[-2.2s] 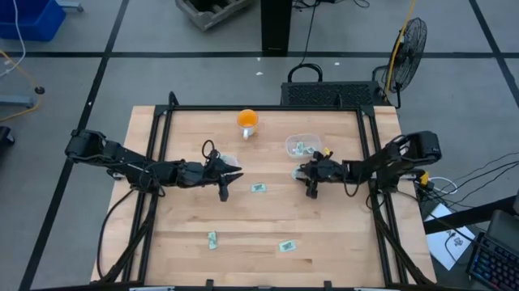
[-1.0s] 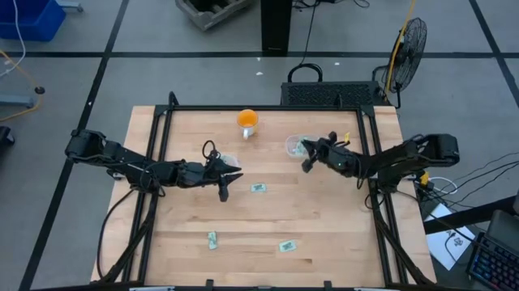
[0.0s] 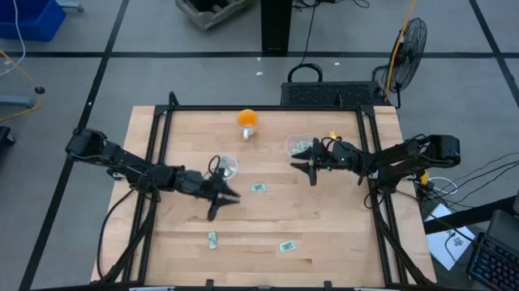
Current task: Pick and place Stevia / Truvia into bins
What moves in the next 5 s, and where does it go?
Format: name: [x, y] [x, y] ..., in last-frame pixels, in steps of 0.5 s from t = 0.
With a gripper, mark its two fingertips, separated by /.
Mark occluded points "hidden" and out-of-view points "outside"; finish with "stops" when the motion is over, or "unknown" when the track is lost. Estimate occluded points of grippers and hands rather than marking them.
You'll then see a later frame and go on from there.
robot's left gripper: [241, 197]/[240, 202] [219, 233]/[219, 237] [213, 251]/[215, 254] [210, 253]/[213, 255] [207, 250]/[210, 253] [205, 247]/[208, 250] [209, 244]/[212, 247] [213, 250]/[216, 254] [212, 244]/[214, 249] stops

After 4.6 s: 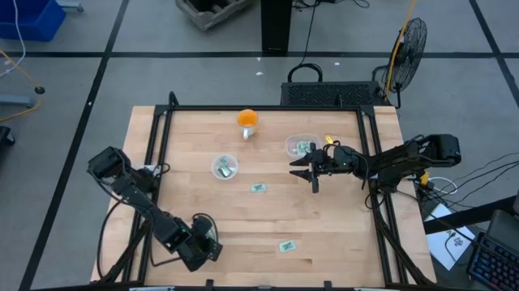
green sweetener packet: [211, 234] [212, 232] [214, 230] [216, 228] [218, 227] [223, 224] [226, 224] [226, 222] [226, 220] [226, 208] [227, 175]
robot's left gripper: [209, 245]/[213, 247] [212, 244]/[216, 245] [216, 241]/[219, 242] [216, 235]/[220, 236] [216, 233]/[216, 233] [219, 230]/[219, 230] [219, 219]/[220, 219] [223, 221]/[228, 227] [223, 222]/[227, 226] [228, 215]/[228, 215] [217, 164]/[218, 165]

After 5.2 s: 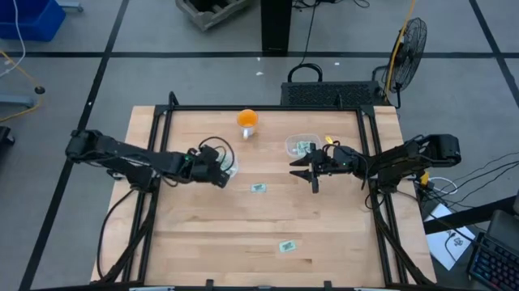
robot's left gripper: [218, 163]/[220, 164] [222, 163]/[224, 164] [240, 162]/[244, 166] [254, 169]/[256, 174] [253, 164]/[255, 169] [253, 169]/[255, 174] stops
robot's right gripper: [289, 171]/[289, 165] [290, 173]/[290, 167] [289, 185]/[289, 177] [291, 214]/[287, 204] [290, 249]/[284, 239] [288, 252]/[283, 243] [283, 248]/[278, 239] [283, 248]/[278, 237] [287, 255]/[280, 244] [287, 251]/[281, 240] [286, 251]/[281, 241]

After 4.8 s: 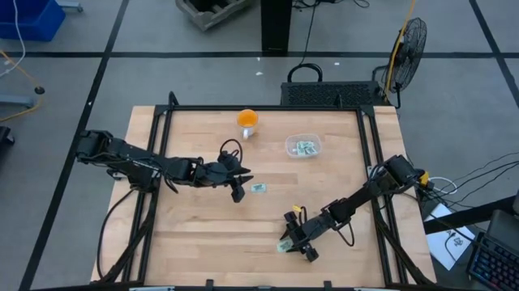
green sweetener packet: [285, 246] [285, 247] [277, 229] [287, 193] [297, 157] [301, 144] [299, 145] hidden hidden hidden [297, 150]
robot's right gripper: [286, 251]/[281, 241] [285, 250]/[281, 242] [276, 233]/[274, 226] [285, 190]/[284, 183] [298, 140]/[302, 134] [299, 146]/[302, 140] [293, 142]/[296, 137] [294, 144]/[298, 140] [291, 147]/[295, 142] [288, 146]/[293, 139] [290, 166]/[291, 159]

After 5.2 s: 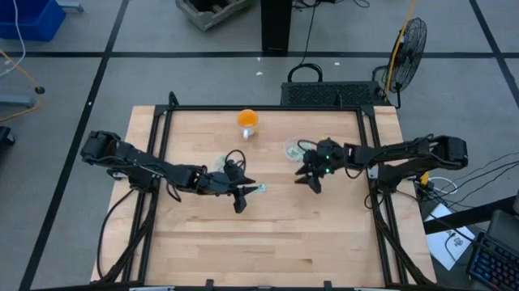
round clear plastic cup: [225, 167] [225, 167] [225, 167] [225, 167] [225, 167] [225, 169] [226, 171] [226, 174] [226, 176] stops
robot's left gripper: [255, 181]/[257, 187] [264, 188]/[266, 193] [256, 190]/[259, 195] [256, 184]/[258, 190] [255, 181]/[259, 190] [255, 183]/[259, 193] [256, 185]/[260, 195] [256, 190]/[258, 196] [255, 195]/[256, 200] [258, 193]/[261, 203] [259, 191]/[261, 200]

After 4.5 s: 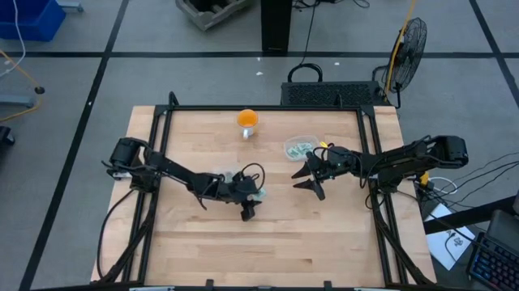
robot's left gripper: [258, 193]/[261, 203] [259, 191]/[261, 200] [259, 187]/[262, 198] [258, 187]/[262, 198] [258, 188]/[261, 197] [258, 189]/[260, 195] [253, 184]/[254, 190] [224, 173]/[227, 179] [221, 177]/[225, 185] [225, 176]/[229, 185] [226, 177]/[229, 184]

